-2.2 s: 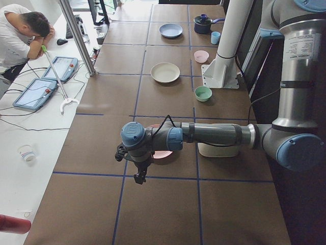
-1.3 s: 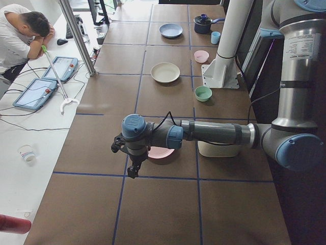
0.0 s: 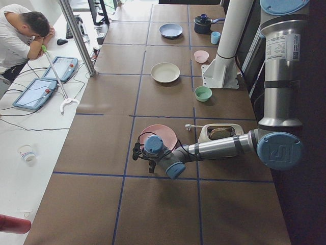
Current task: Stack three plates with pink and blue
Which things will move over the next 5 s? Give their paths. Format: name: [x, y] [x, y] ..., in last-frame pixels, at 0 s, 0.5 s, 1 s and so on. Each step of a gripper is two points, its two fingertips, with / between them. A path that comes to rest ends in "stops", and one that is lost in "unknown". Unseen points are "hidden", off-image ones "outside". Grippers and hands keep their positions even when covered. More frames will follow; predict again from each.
pink plate: [158, 141] [159, 141] [157, 126] [153, 102] [151, 79] [156, 74] [162, 68] [165, 70] stops
left gripper (near arm): [150, 172]/[153, 173] [152, 168]/[156, 168] [152, 148]/[154, 149] [149, 118]/[150, 120] [147, 90]/[147, 92] [153, 83]/[154, 86] [160, 77]/[160, 80] [163, 78]/[163, 81] [155, 89]/[156, 90] [143, 102]/[146, 103] [145, 127]/[148, 128]

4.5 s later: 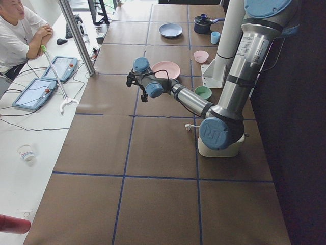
blue plate: [171, 30] [171, 30] [171, 30] [171, 30] [171, 30] [170, 30] [168, 30] [167, 30] [159, 37] [159, 51] [160, 64]
left gripper (near arm): [143, 101]/[146, 102] [145, 126]/[148, 127] [147, 151]/[151, 152] [150, 176]/[154, 177] [151, 179]/[155, 180] [151, 178]/[155, 179] [151, 178]/[155, 179] [152, 177]/[156, 178] [153, 179]/[157, 180] stops
right gripper (far arm): outside outside outside [170, 21]/[170, 20] [170, 24]/[170, 23] [169, 25]/[169, 23] [169, 25]/[169, 23] [168, 24]/[168, 23] [162, 32]/[162, 31] [163, 45]/[163, 43] [163, 54]/[164, 53]

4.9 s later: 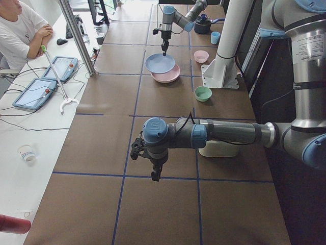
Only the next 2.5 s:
blue plate: [160, 63] [162, 66] [164, 68] [165, 71] stops
right gripper (far arm): [164, 56]/[165, 54] [160, 49]/[160, 47] [156, 42]/[156, 40] [152, 35]/[152, 33] outside outside

